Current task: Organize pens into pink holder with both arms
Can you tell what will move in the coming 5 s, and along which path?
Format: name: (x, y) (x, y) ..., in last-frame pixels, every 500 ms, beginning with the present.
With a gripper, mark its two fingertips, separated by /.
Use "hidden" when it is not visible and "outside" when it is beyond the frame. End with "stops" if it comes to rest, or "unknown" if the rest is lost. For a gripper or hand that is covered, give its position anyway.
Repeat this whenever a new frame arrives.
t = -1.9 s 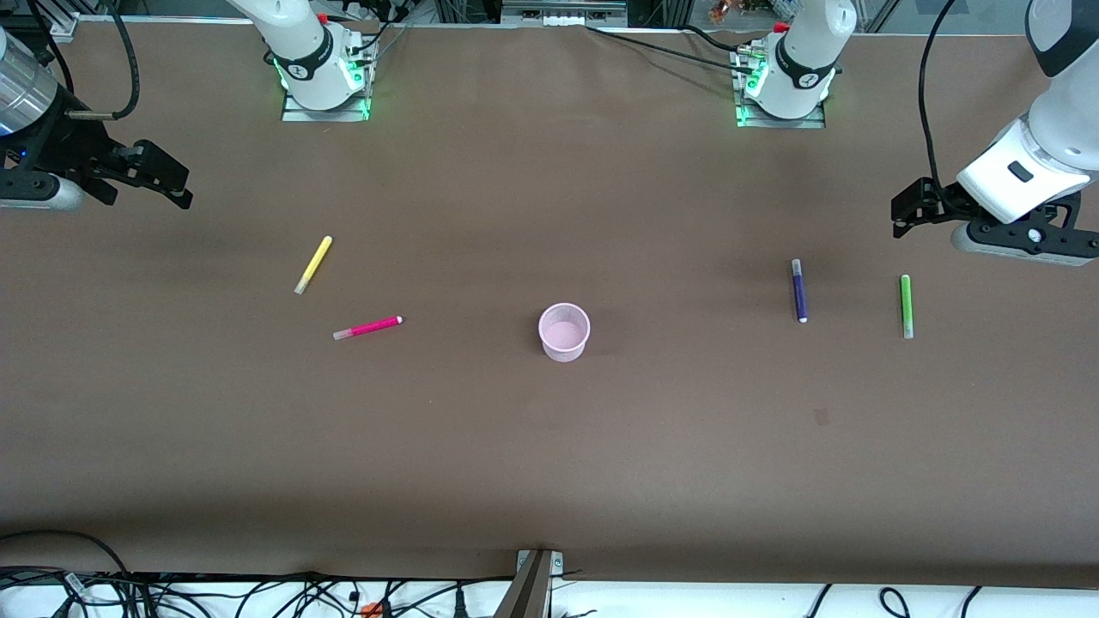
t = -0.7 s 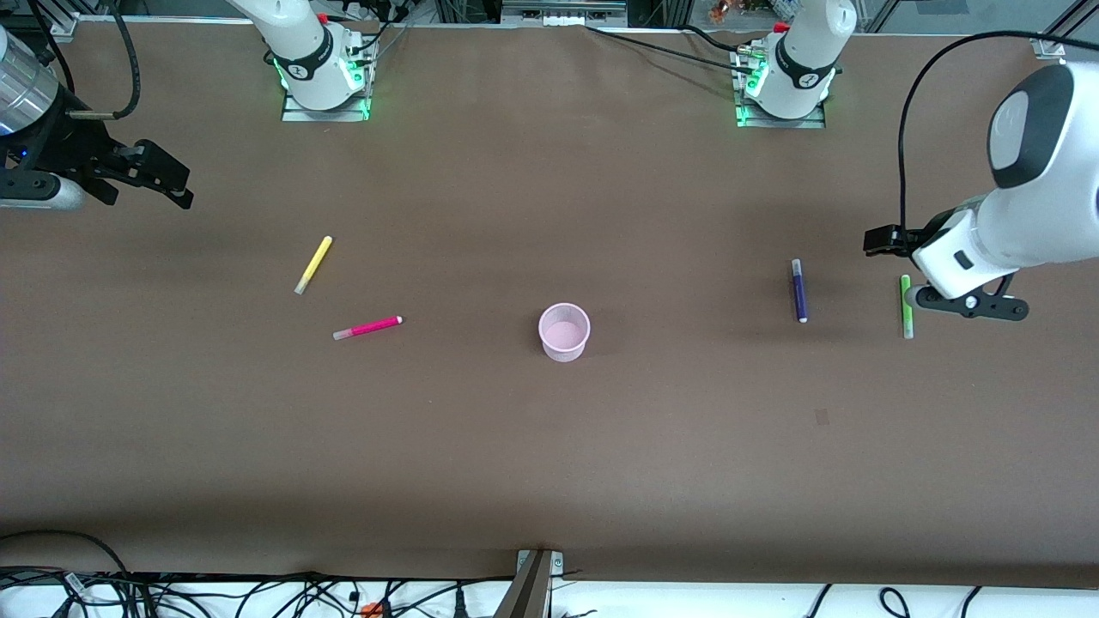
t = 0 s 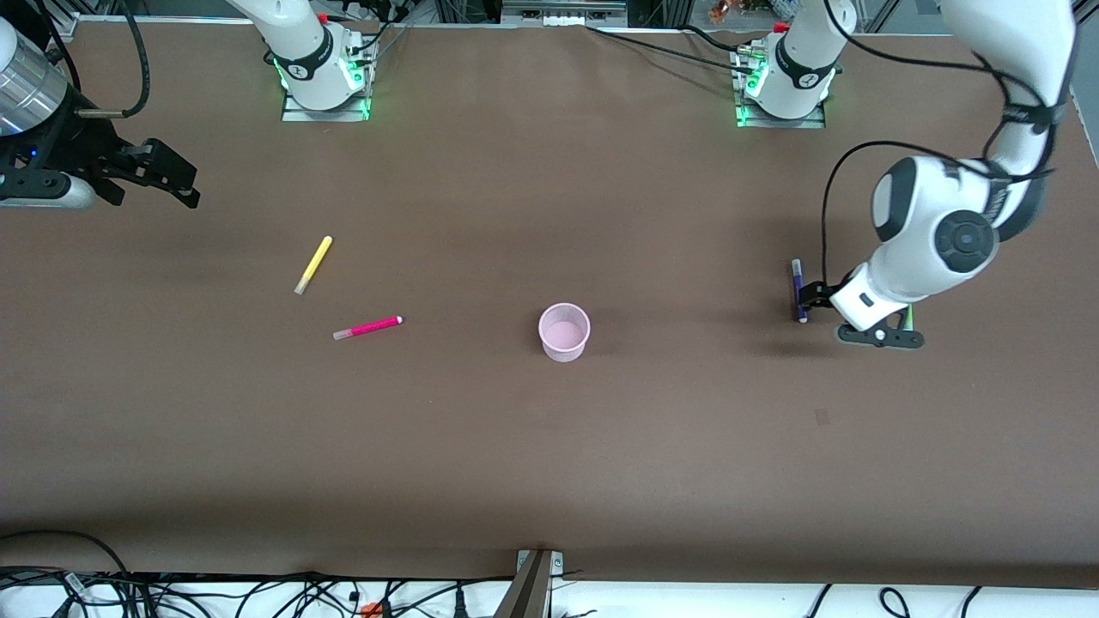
purple pen: (799, 290) (799, 290) (799, 290) (799, 290) (817, 280) (752, 298) (683, 318) (591, 336) (565, 335) stops
pink pen: (368, 328) (368, 328) (368, 328) (368, 328) (368, 328) (368, 328) (368, 328) (367, 323) (373, 307) (406, 293) (449, 296)
robot's left gripper: (805, 306)/(854, 312) (782, 317)/(826, 321) (784, 315)/(813, 316) (796, 314)/(805, 315) (810, 310)/(819, 311) (747, 319)/(754, 324) (667, 332)/(671, 341) (564, 344)/(567, 356) (556, 343)/(558, 355) (559, 322)/(563, 352) (586, 309)/(593, 360)
robot's right gripper: (124, 201)/(192, 203) (130, 210)/(198, 213) (212, 256)/(275, 255) (287, 279)/(332, 301) (362, 303)/(387, 337) (378, 304)/(396, 330) (388, 311)/(396, 321) (391, 313)/(397, 321) (394, 290)/(401, 298) (417, 270)/(423, 280) (444, 268)/(448, 280)

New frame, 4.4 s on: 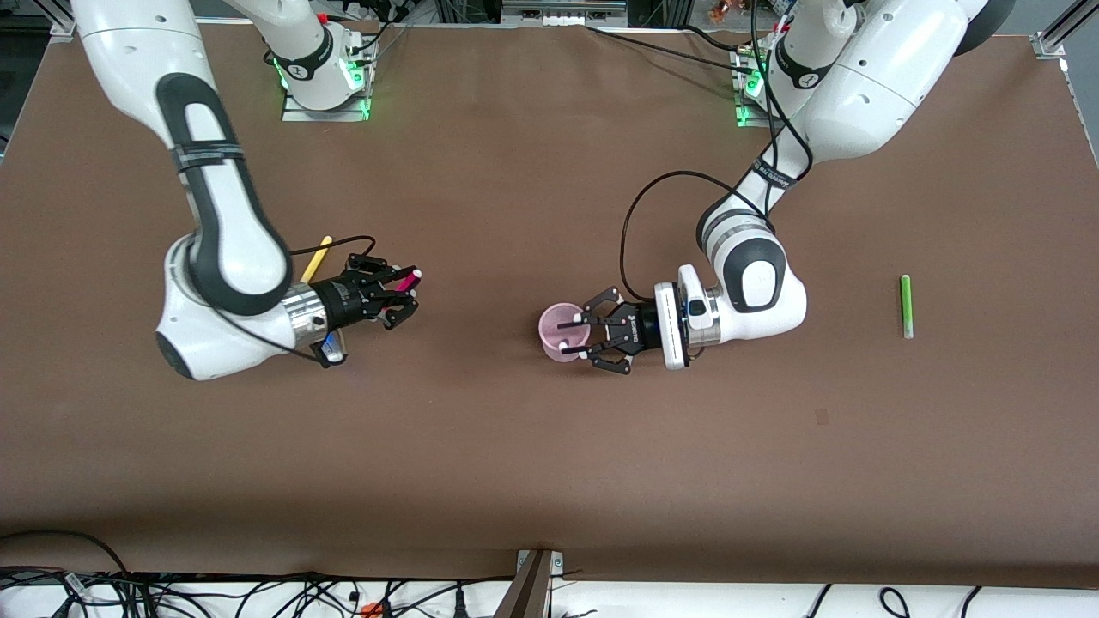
pink pen: (395, 292) (437, 295) (480, 298) (523, 302) (562, 306) (568, 314) (567, 321) stops
robot's left gripper: (558, 332)/(561, 352) (575, 312)/(582, 363) (637, 302)/(643, 350) (700, 277)/(716, 317) (815, 268)/(852, 302) (879, 253)/(946, 266) (890, 250)/(959, 254) (907, 248)/(971, 248) (910, 246)/(975, 246) (907, 242)/(972, 243) (902, 240)/(967, 242)
robot's right gripper: (413, 271)/(420, 281) (438, 266)/(443, 277) (486, 276)/(490, 287) (562, 276)/(565, 287) (583, 287)/(584, 298) (588, 296)/(590, 307) (587, 293)/(592, 323) (524, 310)/(535, 355) (386, 303)/(409, 332) (246, 246)/(292, 258) (176, 186)/(237, 191)

